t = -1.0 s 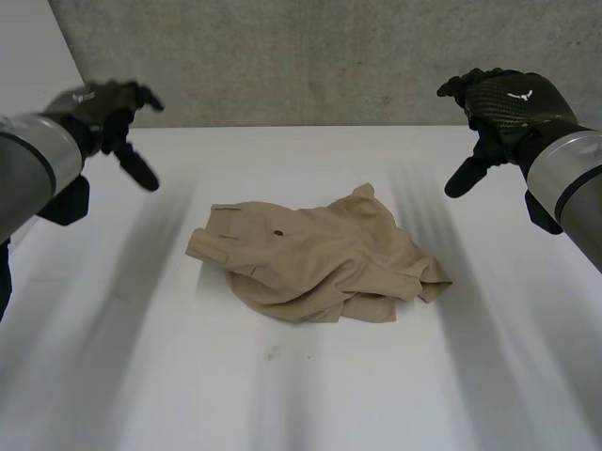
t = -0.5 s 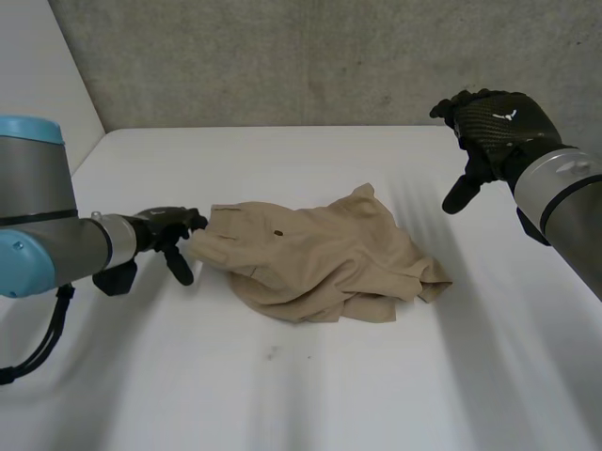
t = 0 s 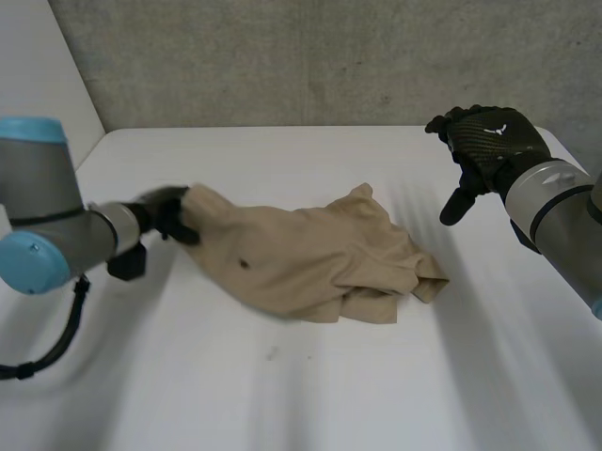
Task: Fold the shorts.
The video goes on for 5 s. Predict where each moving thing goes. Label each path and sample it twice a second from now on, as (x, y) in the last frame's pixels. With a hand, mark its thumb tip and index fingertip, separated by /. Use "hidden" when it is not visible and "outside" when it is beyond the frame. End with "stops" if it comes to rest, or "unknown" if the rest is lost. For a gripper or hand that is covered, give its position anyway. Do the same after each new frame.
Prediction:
tan shorts: (310, 256) (284, 277) (257, 298) (239, 310) (258, 289) (277, 268) (273, 272) (272, 275) (274, 277) stops
left robot hand: (196, 241)/(193, 197) (214, 258)/(222, 194) (232, 275)/(252, 191) (240, 290)/(267, 191) (206, 298)/(227, 204) (172, 306)/(186, 218) (164, 352)/(190, 263) (158, 376)/(188, 288) (162, 394)/(189, 319) (170, 410)/(192, 354) (169, 399)/(185, 351)
right robot hand: (446, 221)/(427, 130) (437, 242)/(403, 156) (428, 264)/(379, 181) (415, 269)/(357, 192) (380, 212)/(339, 139) (346, 155)/(322, 87) (393, 283)/(353, 216) (410, 324)/(381, 284) (416, 313)/(402, 292) (426, 308)/(416, 289) (430, 305)/(419, 286)

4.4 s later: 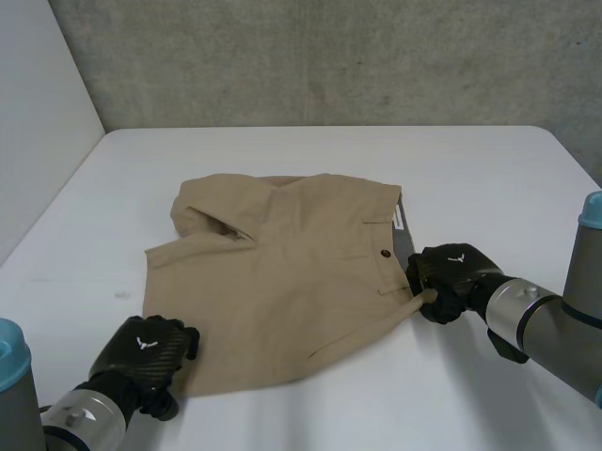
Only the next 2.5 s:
tan shorts: (277, 280) (278, 279) (279, 279) (279, 270) (278, 250) (278, 230)
left robot hand: (170, 412)/(193, 354) (169, 401)/(186, 351) (167, 391)/(180, 348) (155, 355)/(164, 318) (126, 281)/(134, 247) (97, 207)/(104, 175)
right robot hand: (425, 308)/(415, 289) (429, 306)/(418, 287) (433, 303)/(422, 284) (445, 288)/(433, 268) (468, 254)/(456, 232) (492, 219)/(479, 195)

